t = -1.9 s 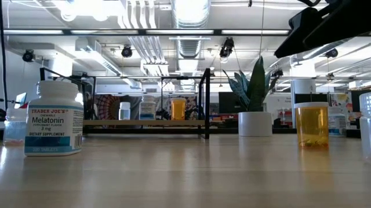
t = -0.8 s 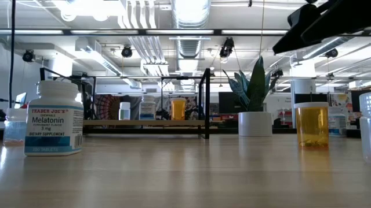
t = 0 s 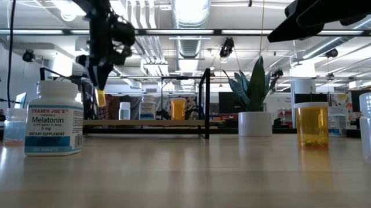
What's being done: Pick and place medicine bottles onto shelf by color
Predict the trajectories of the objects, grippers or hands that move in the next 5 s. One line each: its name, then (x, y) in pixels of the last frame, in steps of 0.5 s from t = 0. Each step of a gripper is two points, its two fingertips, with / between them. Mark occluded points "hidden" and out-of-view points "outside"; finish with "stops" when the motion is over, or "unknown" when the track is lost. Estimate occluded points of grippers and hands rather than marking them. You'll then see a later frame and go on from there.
small yellow pill bottle: (100, 97) (99, 111) stops
white melatonin bottle: (54, 118) (54, 118) (54, 118) (54, 118) (54, 118) (54, 118) (54, 118) (69, 118) (104, 96) (132, 84) (142, 99)
robot's left gripper: (97, 90)/(100, 90) (97, 104)/(99, 105) (99, 105)/(102, 106) (97, 105)/(102, 107) (80, 84)/(86, 87) (91, 52)/(95, 46) (69, 65)/(51, 55) (81, 95)/(71, 96) (90, 93)/(86, 92) (143, 71)/(145, 70) (147, 88)/(148, 87)
robot's right gripper: (297, 25)/(271, 39) (295, 19)/(269, 36) (295, 19)/(269, 36) (295, 19)/(269, 36) (295, 19)/(269, 36) (287, 35)/(260, 46) (286, 5)/(261, 26) stops

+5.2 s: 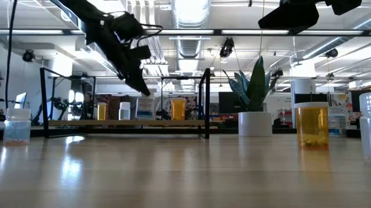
white melatonin bottle: (335, 122) (335, 122) (335, 122) (335, 122) (335, 122) (335, 122) (335, 122) (334, 122) (322, 120) (305, 121) (303, 121)
robot's left gripper: (147, 95)/(148, 95) (146, 96)/(147, 97) (144, 96)/(146, 98) (140, 70)/(142, 68) (158, 27)/(160, 19) (172, 46)/(173, 41) (172, 50)/(173, 46) (172, 51)/(172, 47) (171, 51)/(172, 47) (171, 52)/(172, 47) (170, 55)/(170, 51)
robot's right gripper: (286, 3)/(261, 25) (286, 3)/(261, 25) (286, 3)/(261, 25) outside/(263, 11) (307, 46)/(315, 45) (314, 93)/(328, 86) (327, 104)/(334, 100) (327, 106)/(333, 103) (316, 103)/(322, 102) (301, 99)/(304, 99) (297, 100)/(307, 99)

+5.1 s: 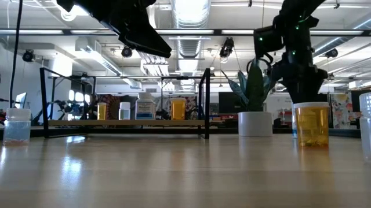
white melatonin bottle: (303, 121) (306, 120) (305, 121) (305, 122) (305, 122) (303, 118) (300, 111) (292, 116) (286, 121) (286, 121) (270, 113)
robot's left gripper: (170, 55)/(170, 51) (169, 55)/(170, 51) (149, 3)/outside (130, 9)/outside (131, 23)/(121, 9) (131, 23)/(121, 9) (131, 23)/(121, 9) (130, 23)/(119, 10) (122, 32)/(111, 20) stops
robot's right gripper: (297, 104)/(308, 103) (294, 108)/(301, 108) (278, 91)/(280, 92) (285, 70)/(284, 70) (315, 90)/(310, 90) (301, 107)/(299, 105) (299, 102)/(298, 101) (259, 76)/(259, 76) (297, 83)/(293, 83) (293, 110)/(284, 108) (274, 99)/(270, 99)

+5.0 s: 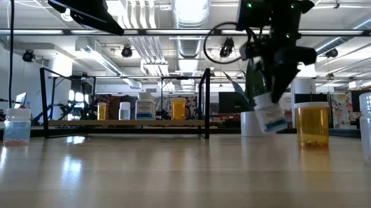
white melatonin bottle: (270, 113) (228, 132) (216, 131) (205, 132) (197, 133) (189, 134) (170, 135) (163, 125) (166, 107) (170, 89) (172, 53)
robot's left gripper: (122, 32)/(111, 20) (122, 32)/(111, 20) (122, 33)/(111, 20) (122, 33)/(111, 20) (121, 33)/(109, 19) (121, 33)/(109, 20) (121, 33)/(109, 20) (120, 33)/(107, 19) (120, 33)/(107, 19) (123, 24)/(110, 10) (146, 25)/(142, 7)
robot's right gripper: (274, 99)/(270, 99) (256, 95)/(254, 96) (249, 119)/(238, 115) (231, 133)/(216, 129) (218, 116)/(203, 111) (214, 128)/(198, 122) (190, 112)/(177, 107) (179, 125)/(153, 118) (179, 138)/(162, 134) (176, 101)/(172, 104) (172, 54)/(170, 59)

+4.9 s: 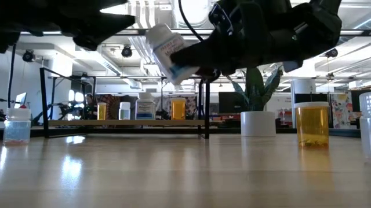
white melatonin bottle: (172, 54) (170, 46) (169, 39) (170, 39) (152, 50) (141, 72) (144, 96) (145, 103) (141, 101) stops
robot's left gripper: (135, 20)/(129, 1) (162, 26)/(167, 9) (160, 30)/(165, 14) (164, 21)/(167, 11) (159, 26)/(160, 17) (144, 54)/(145, 53) (153, 84)/(153, 85) (155, 92)/(156, 93) (149, 92)/(149, 93) (144, 90)/(144, 91) (145, 93)/(144, 95)
robot's right gripper: (173, 61)/(172, 65) (171, 52)/(170, 56) (170, 43)/(169, 47) (170, 43)/(169, 48) (183, 77)/(177, 82) (216, 58)/(211, 65) (222, 50)/(214, 58) (222, 52)/(215, 59) stops

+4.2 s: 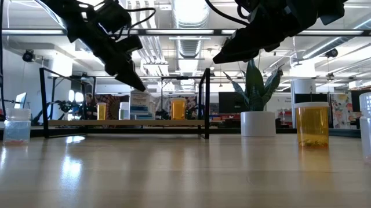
robot's left gripper: (145, 89)/(144, 90) (145, 93)/(144, 95) (144, 94)/(144, 96) (147, 87)/(146, 90) (139, 79)/(135, 81) (136, 103)/(136, 105) (136, 106)/(136, 106) (121, 96)/(121, 96) (25, 75)/(24, 75) outside (13, 117)/(26, 116)
robot's right gripper: (223, 53)/(215, 60) (222, 53)/(215, 60) (222, 53)/(216, 60) (222, 53)/(216, 60) (223, 55)/(216, 62) (221, 52)/(215, 59) (222, 52)/(215, 59) (224, 56)/(217, 63) (230, 66)/(222, 73) stops

